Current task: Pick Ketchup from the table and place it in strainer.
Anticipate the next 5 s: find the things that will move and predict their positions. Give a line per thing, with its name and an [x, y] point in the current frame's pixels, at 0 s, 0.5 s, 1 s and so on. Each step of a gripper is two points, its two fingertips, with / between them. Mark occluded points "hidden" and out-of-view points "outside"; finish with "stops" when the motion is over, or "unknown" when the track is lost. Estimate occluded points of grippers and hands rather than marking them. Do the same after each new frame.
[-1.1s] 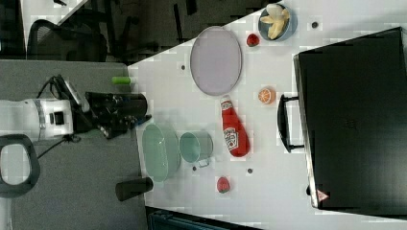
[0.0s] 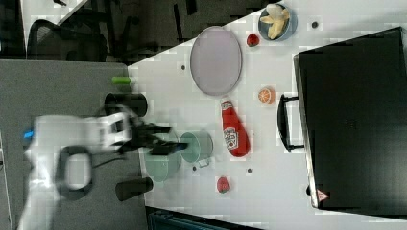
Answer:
red ketchup bottle: [234, 130] [234, 130] [234, 130] [233, 130] [233, 131] [215, 129] [160, 124] [125, 129] [134, 143] [145, 156] [162, 158]
black two-finger gripper: [188, 145]/[172, 130] [210, 138]/[199, 129] [232, 131]/[224, 128] [239, 133]/[231, 129] [243, 136]/[235, 132] [229, 135]/[221, 132] [176, 129]/[167, 128] [141, 135]/[133, 134] [148, 149]/[141, 148] [155, 160]/[149, 159] [160, 158]/[152, 156]

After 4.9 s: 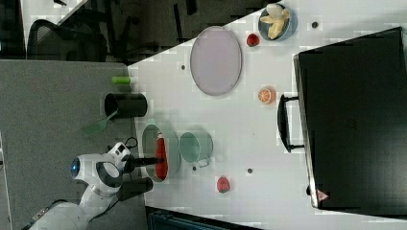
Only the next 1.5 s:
black two-finger gripper: [163, 161]/[157, 159] [147, 151]/[137, 145] [131, 141]/[117, 131] [158, 140]/[142, 118]

